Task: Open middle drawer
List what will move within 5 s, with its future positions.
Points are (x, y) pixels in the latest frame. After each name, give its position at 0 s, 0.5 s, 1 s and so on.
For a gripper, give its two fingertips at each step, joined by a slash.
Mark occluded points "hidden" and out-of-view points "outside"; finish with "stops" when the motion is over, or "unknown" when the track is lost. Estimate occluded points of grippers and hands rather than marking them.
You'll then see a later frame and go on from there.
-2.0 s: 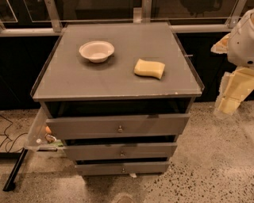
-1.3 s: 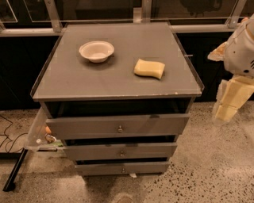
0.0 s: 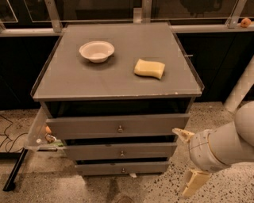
robot gripper: (173, 130)/(182, 197) (171, 131)/(180, 197) (168, 130)/(174, 190) (164, 129)/(166, 180) (163, 128)/(161, 176) (161, 131)/(160, 178) (158, 138)/(158, 183) (154, 140)/(155, 183) (152, 137)/(154, 178) (150, 136)/(150, 173) (148, 137)/(149, 175)

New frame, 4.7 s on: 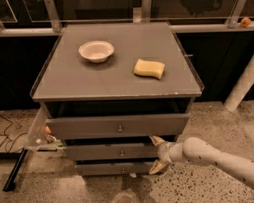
gray drawer with metal knob: (120, 148) (120, 148) (120, 148) (120, 148) (120, 149) (120, 149) (120, 149) (120, 152) stops
robot gripper: (149, 136)/(150, 174) (148, 137)/(149, 176) (150, 137)/(150, 174) (153, 136)/(151, 169) (153, 136)/(151, 165) (151, 136)/(150, 161) (150, 137)/(149, 157) (149, 144)/(148, 158) (149, 146)/(149, 160) stops

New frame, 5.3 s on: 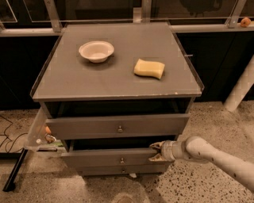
gray drawer with metal knob: (119, 153) (119, 154) (119, 155) (119, 157) (119, 159) (119, 160) (119, 161) (119, 161) (119, 162) (119, 162) (119, 164)
robot gripper: (150, 146)/(149, 159) (153, 141)/(152, 169) (157, 142)/(154, 178) (156, 150)/(155, 168) (155, 156)/(155, 170) (157, 159)/(156, 173) (158, 161)/(157, 174) (158, 161)/(157, 176) (158, 160)/(158, 179) (160, 159)/(159, 183) (162, 157)/(162, 188)

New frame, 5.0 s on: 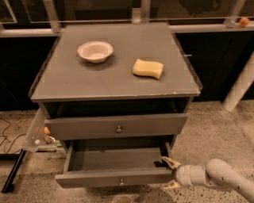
gray drawer with metal knob: (119, 164) (119, 165) (119, 165) (119, 168) (119, 169) (119, 169) (119, 169) (119, 169) (119, 170) stops
robot gripper: (162, 157)/(162, 188) (162, 166)/(161, 185) (162, 169)/(161, 184) (163, 173)/(162, 188) (164, 174)/(163, 189) (164, 174)/(163, 189) (164, 174)/(163, 189) (165, 175)/(164, 190) (165, 177)/(164, 191) (166, 178)/(165, 193) (166, 179)/(165, 193)

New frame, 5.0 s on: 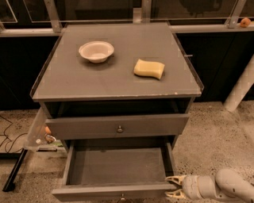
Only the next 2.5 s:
robot gripper: (166, 179)/(165, 193) (166, 179)/(165, 194) (166, 180)/(166, 195) (166, 181)/(166, 197) (166, 181)/(167, 200) (166, 180)/(167, 201)

